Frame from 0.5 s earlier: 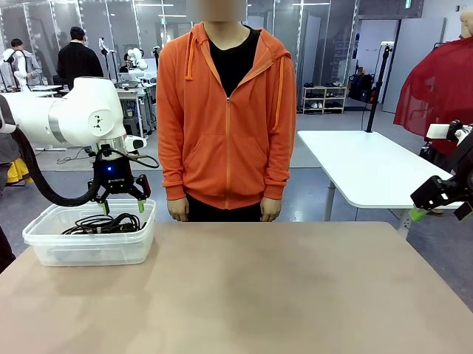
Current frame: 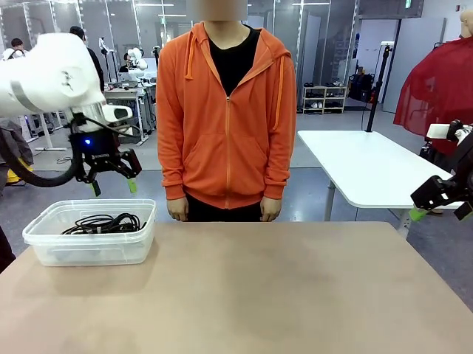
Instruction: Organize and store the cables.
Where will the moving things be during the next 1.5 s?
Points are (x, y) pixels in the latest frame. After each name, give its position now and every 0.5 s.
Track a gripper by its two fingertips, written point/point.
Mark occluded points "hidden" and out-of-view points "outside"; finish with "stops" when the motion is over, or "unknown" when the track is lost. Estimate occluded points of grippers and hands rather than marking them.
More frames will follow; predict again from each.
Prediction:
robot's left gripper: (132, 191)/(99, 194) (88, 208)/(57, 198) (67, 227)/(48, 208) (66, 229)/(46, 208)

